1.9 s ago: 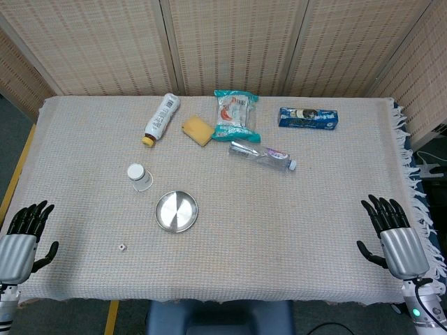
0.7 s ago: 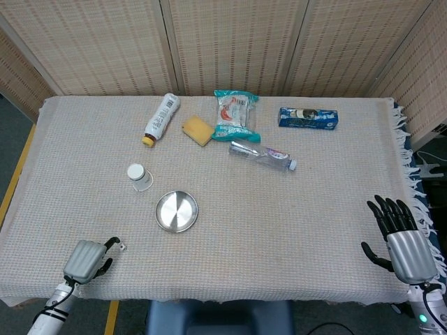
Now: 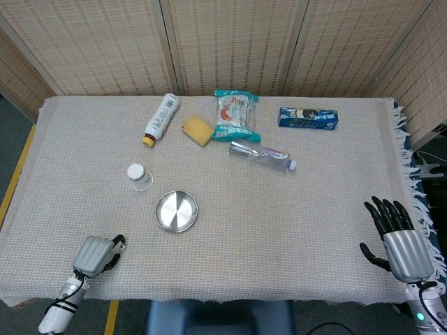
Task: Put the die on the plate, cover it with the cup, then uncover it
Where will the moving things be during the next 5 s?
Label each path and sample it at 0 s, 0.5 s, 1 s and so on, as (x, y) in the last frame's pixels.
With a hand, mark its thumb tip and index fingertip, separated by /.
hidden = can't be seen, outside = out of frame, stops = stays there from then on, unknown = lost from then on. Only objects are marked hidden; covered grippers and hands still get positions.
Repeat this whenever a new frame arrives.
small white die: (122, 247) (122, 247) (127, 242) (140, 229) (160, 217) (173, 217) (175, 221) stops
left robot hand: (119, 255)/(124, 241) (120, 253)/(124, 241) (125, 247)/(127, 238) (138, 234)/(141, 224) (158, 221)/(161, 212) (170, 215)/(180, 195) (149, 202)/(159, 173) (130, 191)/(136, 160) (140, 188)/(147, 156) (141, 186)/(148, 165) (142, 186)/(146, 171)

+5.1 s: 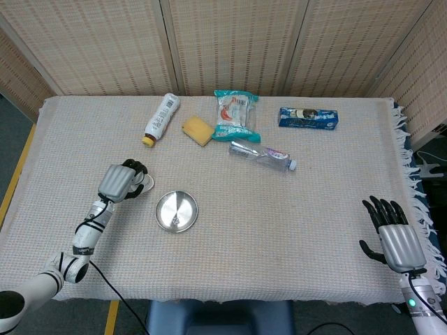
white paper cup: (141, 179) (157, 200) (172, 222) (173, 218) (170, 211) (169, 205) (169, 204) (166, 203) (165, 202) (165, 204) (167, 207)
round steel plate: (177, 211) (177, 211) (177, 211) (177, 211) (176, 210) (175, 208) (173, 207) (172, 208) (169, 206) (171, 211) (167, 210)
left robot hand: (142, 186)/(146, 172) (156, 207)/(161, 191) (173, 230)/(181, 215) (174, 226)/(182, 211) (171, 218)/(178, 204) (170, 211)/(177, 197) (171, 211)/(178, 198) (169, 211)/(175, 198) (168, 210)/(174, 197) (168, 213)/(175, 200) (170, 215)/(176, 203)
right robot hand: (361, 241)/(364, 202) (357, 246)/(358, 206) stops

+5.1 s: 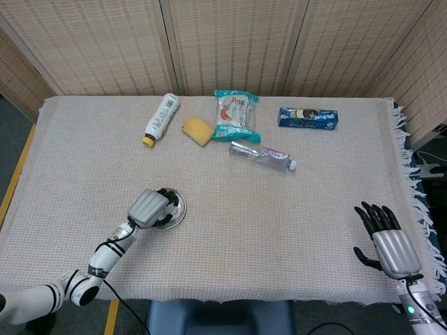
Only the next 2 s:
white paper cup: (168, 207) (161, 200) (145, 209) (121, 220) (117, 220)
left robot hand: (170, 216)/(177, 203) (164, 209)/(170, 195) (147, 217)/(153, 204) (123, 228)/(129, 209) (113, 232)/(119, 202)

